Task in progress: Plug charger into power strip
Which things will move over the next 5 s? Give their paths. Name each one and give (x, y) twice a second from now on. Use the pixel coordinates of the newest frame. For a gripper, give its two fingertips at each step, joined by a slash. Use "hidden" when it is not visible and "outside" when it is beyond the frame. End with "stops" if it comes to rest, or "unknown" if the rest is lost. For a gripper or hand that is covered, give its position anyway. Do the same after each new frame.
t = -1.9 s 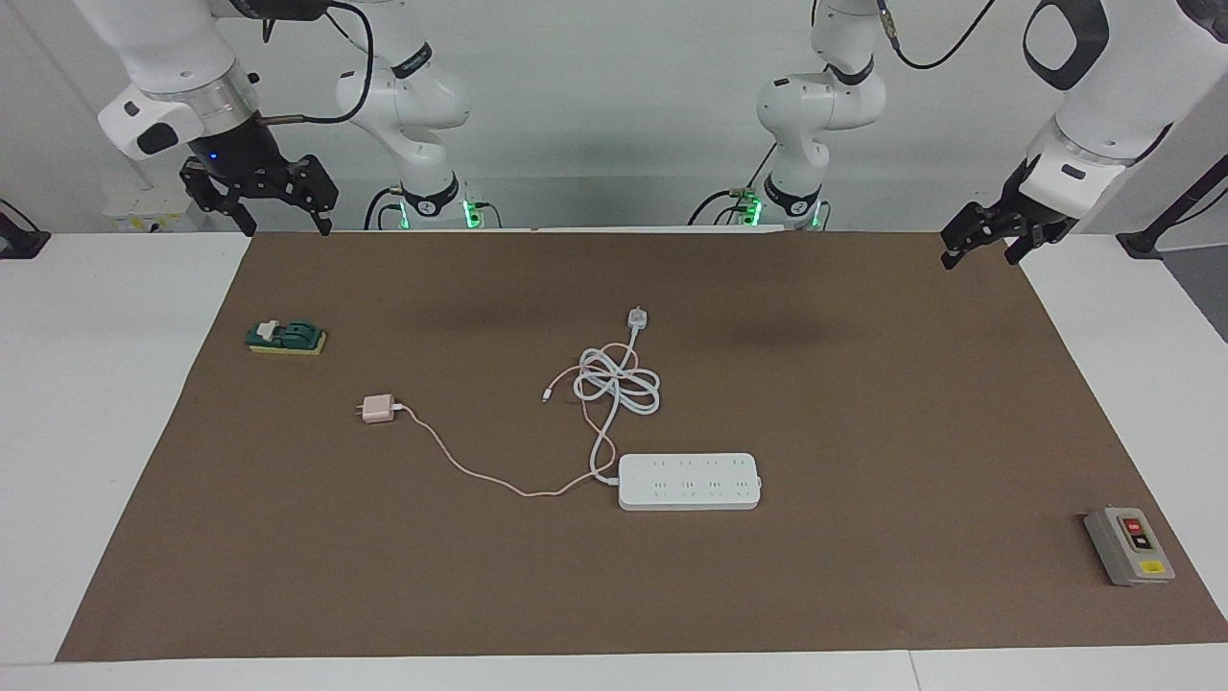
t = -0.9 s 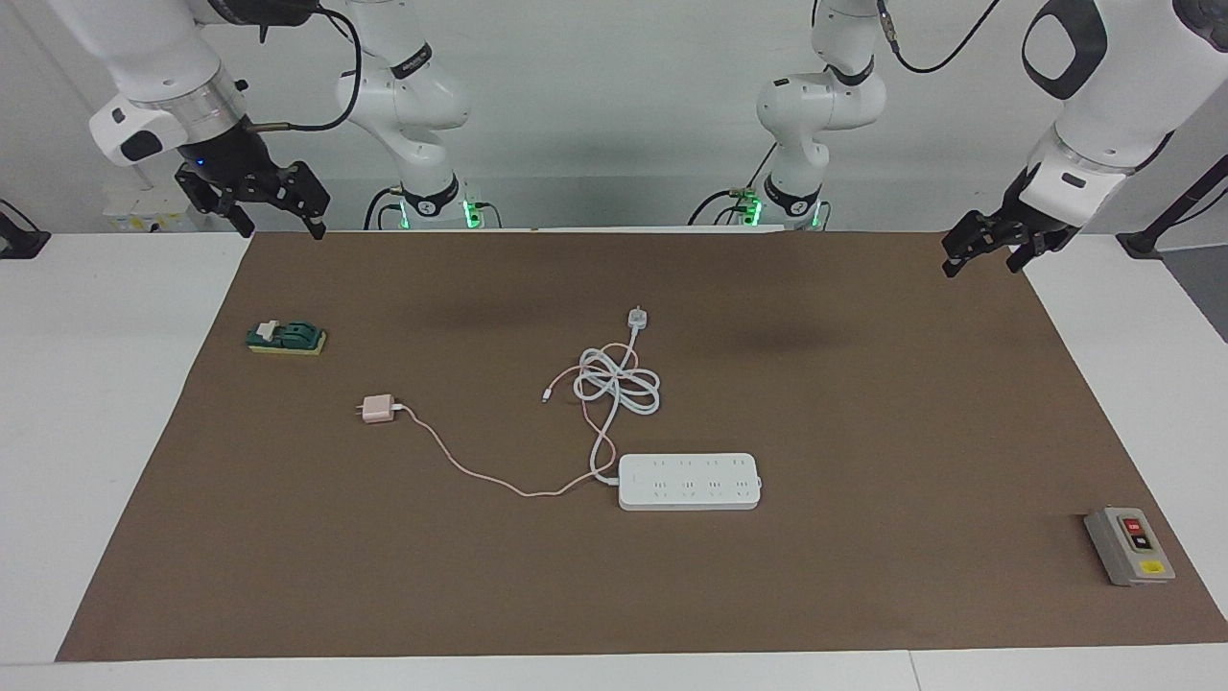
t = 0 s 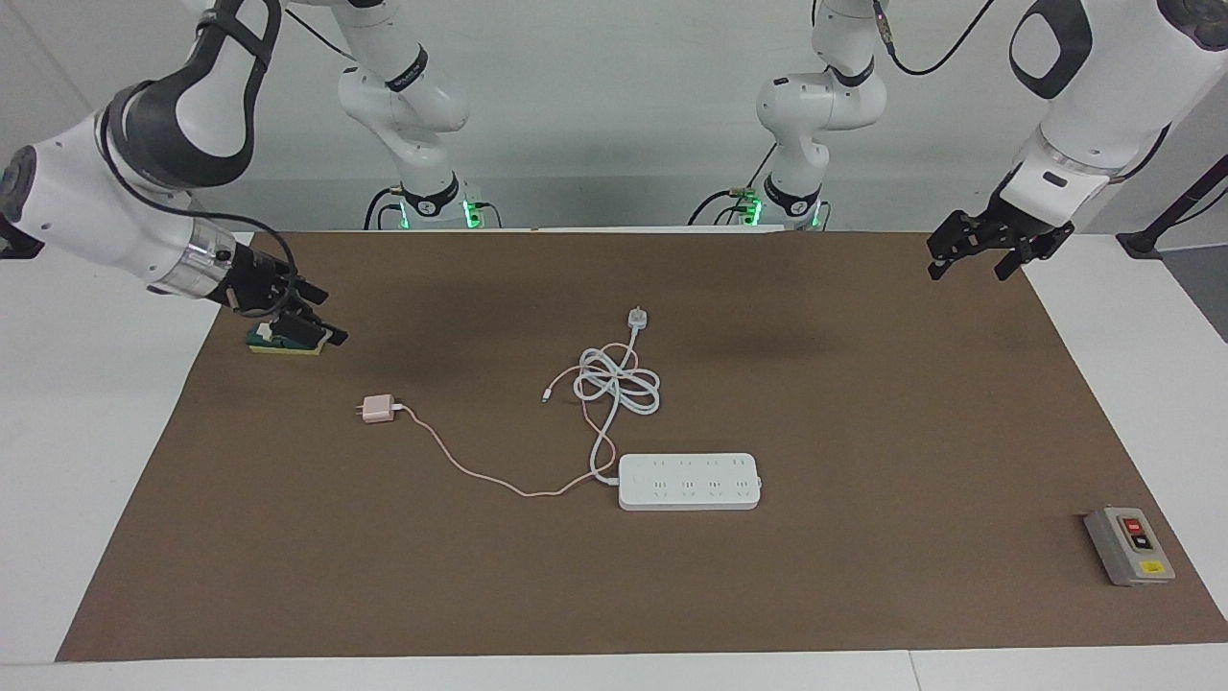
pink charger with cable: (378, 407) (378, 407) (378, 407) (378, 407) (378, 407) (381, 408) (402, 409) (467, 404) (557, 384) (621, 373) (641, 370)
robot's left gripper: (936, 274)/(997, 274) (864, 268)/(914, 280) (796, 295)/(819, 323) (736, 345)/(737, 381) (711, 362)/(704, 394) (703, 318)/(695, 350) (708, 328)/(698, 361) (679, 353)/(673, 386) (661, 358)/(660, 392) (662, 362)/(661, 395) (658, 370)/(658, 401)
robot's right gripper: (325, 301)/(343, 338) (350, 343)/(357, 388) (364, 376)/(364, 423) (375, 386)/(374, 432) (381, 392)/(381, 430) (384, 400)/(384, 422) (402, 404)/(402, 427) (467, 398)/(469, 425) (561, 372)/(567, 399) (634, 363)/(639, 390) (638, 363)/(642, 390)

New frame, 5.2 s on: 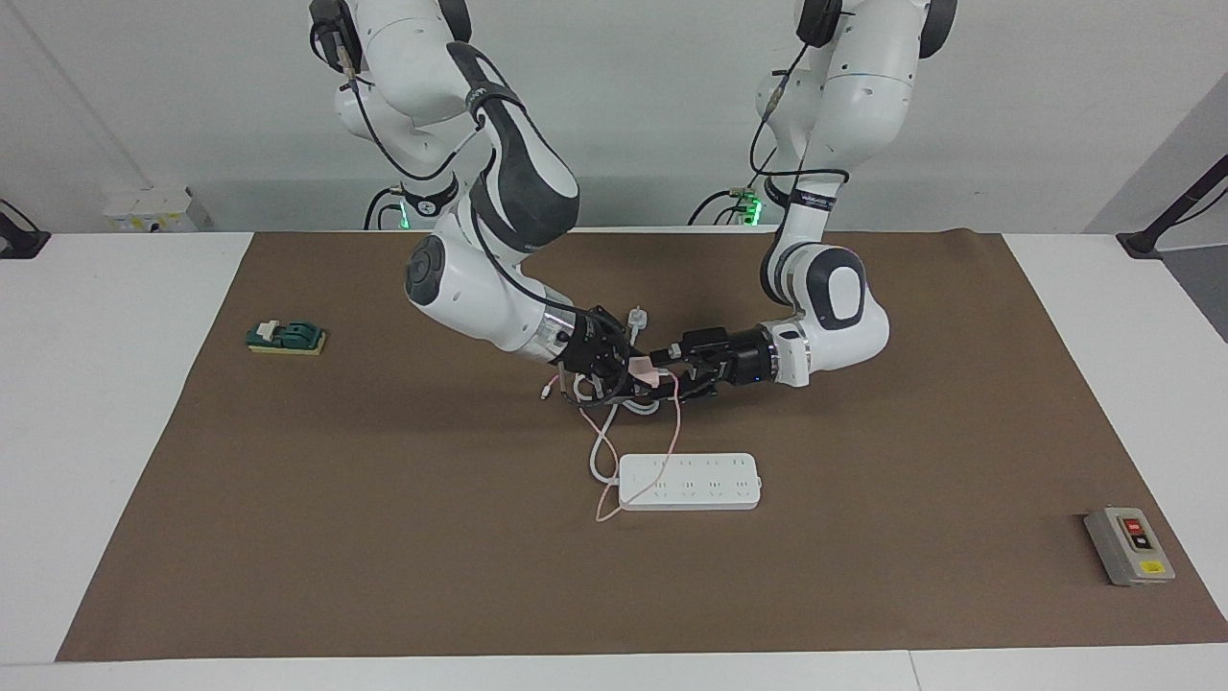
pink charger with cable: (643, 370) (647, 370) (647, 370) (647, 370) (647, 370) (650, 373) (701, 386) (761, 368) (831, 332) (865, 293) (898, 280)
robot's left gripper: (656, 362)/(652, 394) (656, 357)/(651, 391) (655, 357)/(650, 391) (653, 359)/(648, 390) (647, 374)/(645, 385) (651, 376)/(649, 387) (702, 391)/(702, 404) (763, 372)/(769, 383) (828, 340)/(839, 345) (864, 293)/(878, 291) (913, 287)/(927, 282)
robot's right gripper: (640, 361)/(645, 388) (642, 360)/(646, 387) (642, 360)/(646, 387) (642, 360)/(646, 387) (642, 360)/(647, 387) (636, 348)/(643, 398) (609, 360)/(610, 416) (494, 370)/(486, 430) (422, 350)/(433, 398) (356, 333)/(401, 357) (274, 287)/(344, 284)

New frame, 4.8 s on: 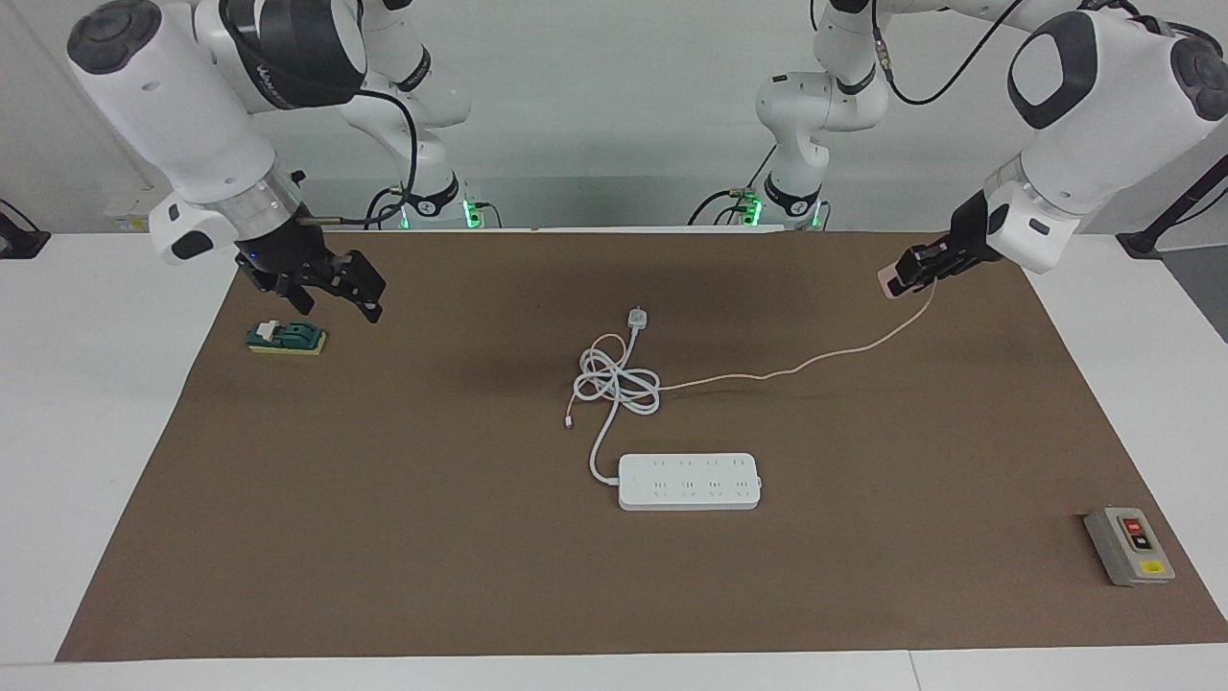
pink charger with cable: (894, 280) (905, 280) (902, 286) (864, 338) (816, 403) (766, 428) (738, 444) (743, 449) stops
robot's left gripper: (897, 289)/(912, 286) (914, 291)/(925, 281) (915, 297)/(920, 283) (885, 351)/(879, 334) (831, 412)/(823, 395) (778, 440)/(773, 423) (751, 454)/(748, 438) (757, 459)/(754, 442) stops
robot's right gripper: (310, 308)/(373, 315) (249, 254)/(321, 246) (253, 241)/(327, 237) stops

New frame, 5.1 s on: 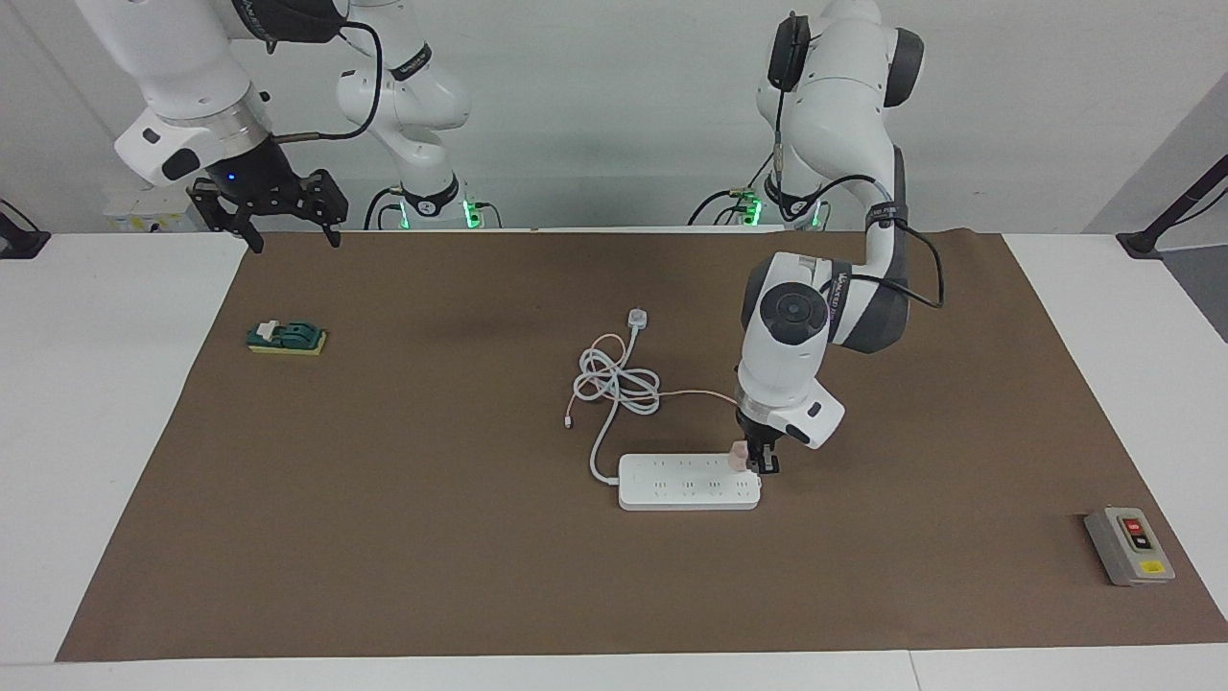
robot's left gripper: (754, 464)/(751, 448) (753, 462)/(750, 446) (752, 462)/(749, 446) (752, 464)/(749, 448) (751, 464)/(748, 448) (751, 465)/(748, 449) (777, 465)/(767, 424) (840, 423)/(833, 368) (914, 359)/(937, 314) (976, 290)/(1032, 273) (951, 257)/(1007, 249)

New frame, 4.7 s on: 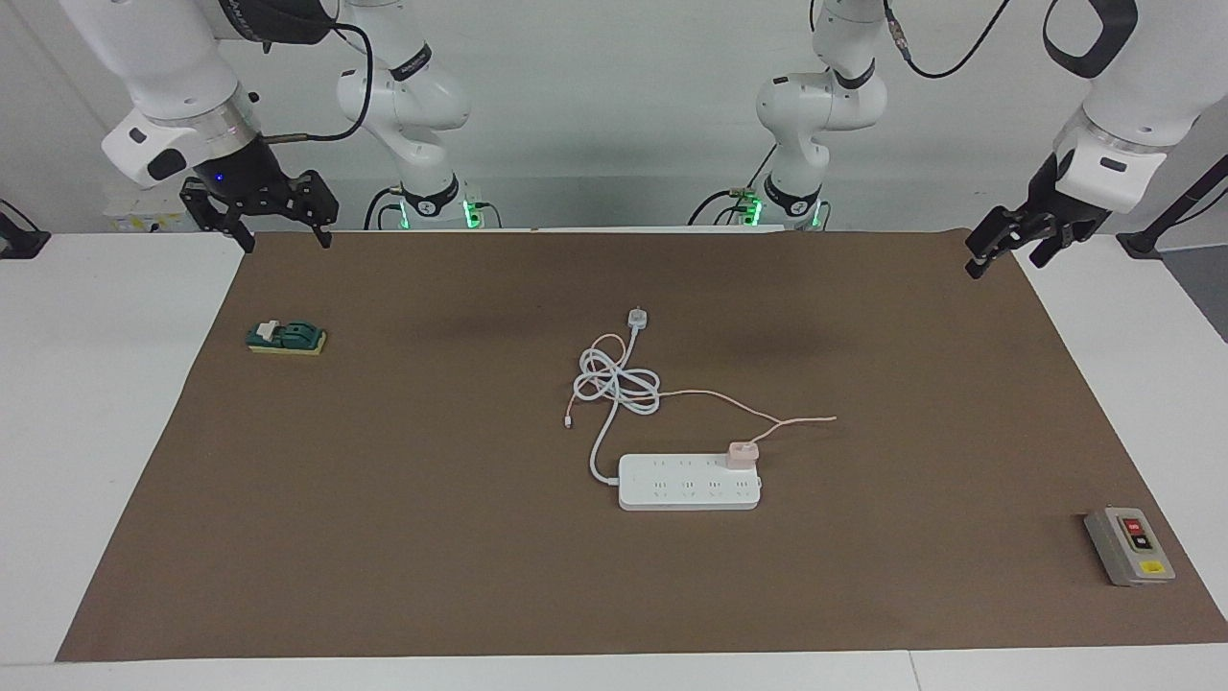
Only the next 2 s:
robot's left gripper: (976, 272)/(1034, 261) (944, 247)/(1000, 239) (952, 243)/(1008, 234) (938, 248)/(996, 240) (935, 252)/(991, 244)

